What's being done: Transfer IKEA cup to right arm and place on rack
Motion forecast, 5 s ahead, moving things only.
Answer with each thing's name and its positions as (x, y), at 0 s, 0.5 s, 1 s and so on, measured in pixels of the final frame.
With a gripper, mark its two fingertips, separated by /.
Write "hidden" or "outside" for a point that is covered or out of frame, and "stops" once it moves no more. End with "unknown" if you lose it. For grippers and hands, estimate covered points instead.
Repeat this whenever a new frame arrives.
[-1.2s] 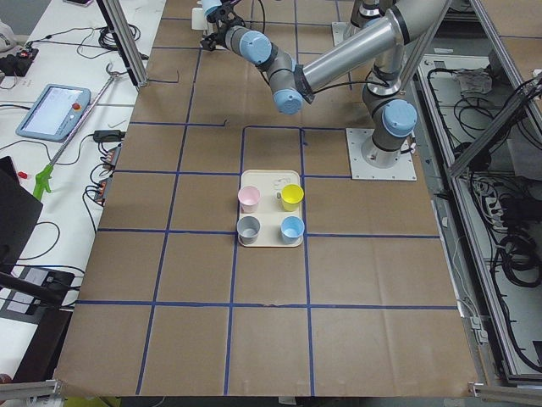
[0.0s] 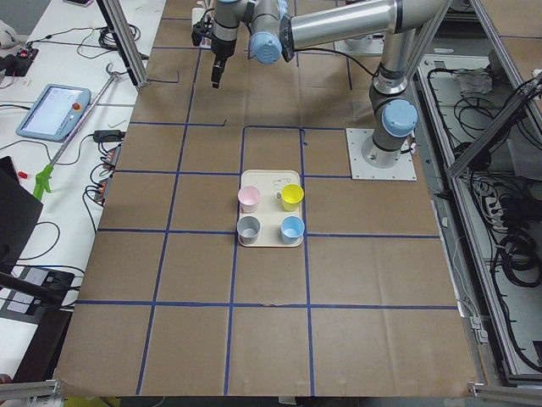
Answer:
robot's left gripper: (215, 89)/(220, 73) (239, 72)/(243, 55) (246, 73)/(249, 56) stops

